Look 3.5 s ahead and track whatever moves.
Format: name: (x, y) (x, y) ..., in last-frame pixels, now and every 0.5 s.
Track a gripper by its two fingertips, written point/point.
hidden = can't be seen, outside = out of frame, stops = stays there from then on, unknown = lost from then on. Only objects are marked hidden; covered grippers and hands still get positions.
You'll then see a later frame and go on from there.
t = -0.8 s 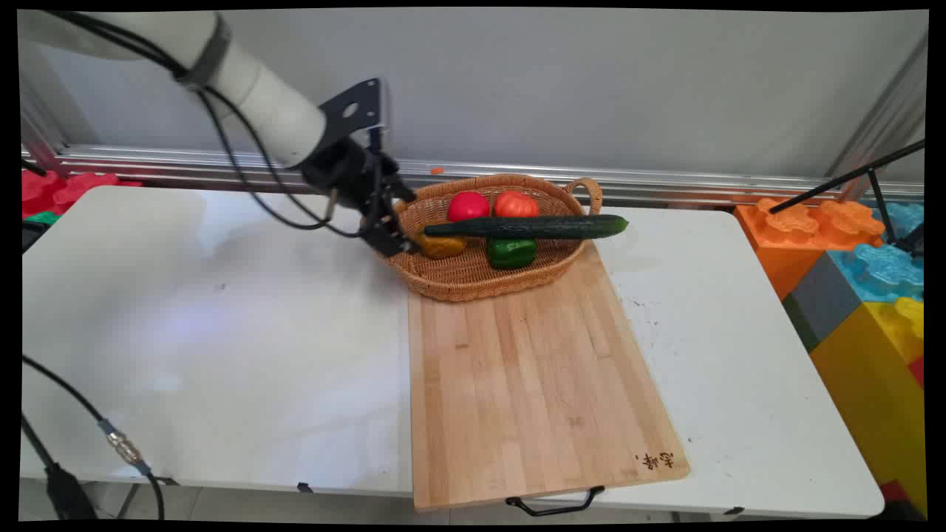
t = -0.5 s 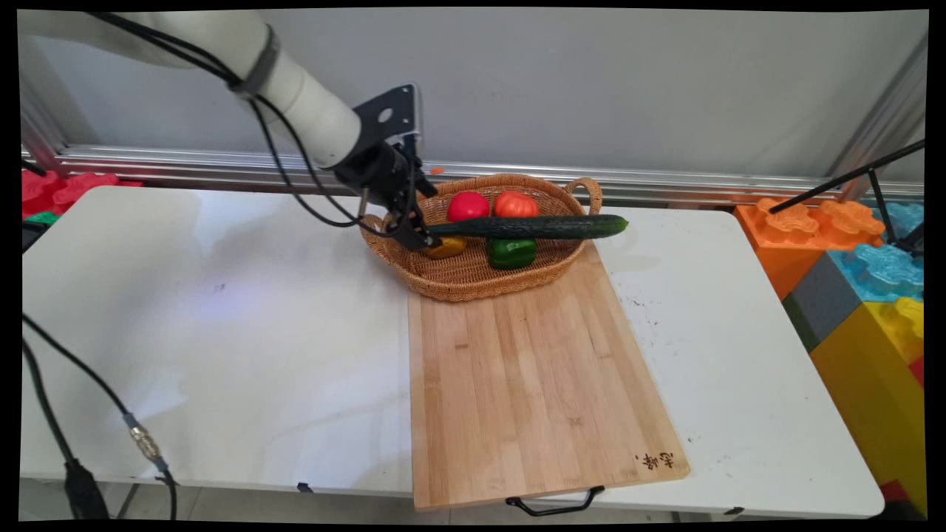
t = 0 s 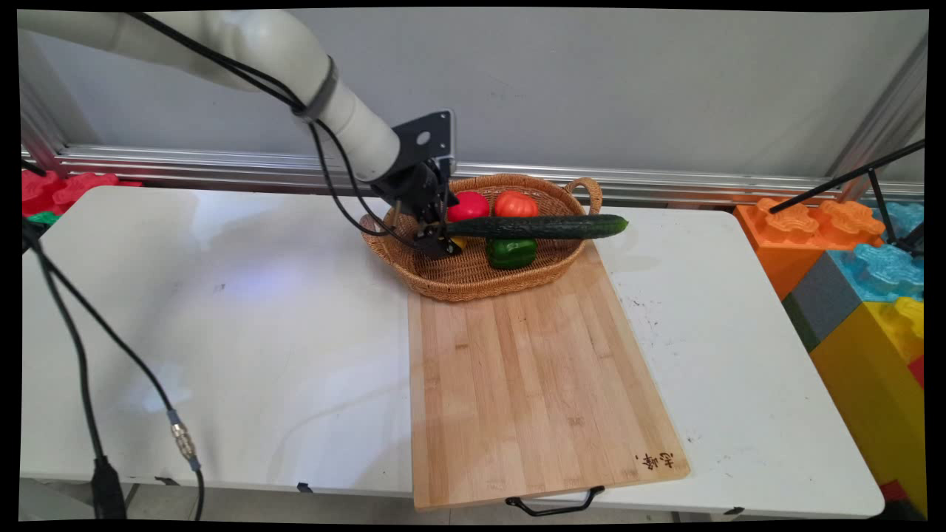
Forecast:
long green cucumber: (528, 228) (528, 228) (528, 228) (521, 225) (538, 198) (560, 212) (561, 264) (549, 337)
robot gripper: (460, 251)/(457, 201) (474, 257)/(469, 209) (477, 248)/(476, 219) (473, 240)/(473, 216) (489, 216)/(488, 189) (507, 235)/(502, 206) (510, 292)/(503, 260) (499, 371)/(493, 335)

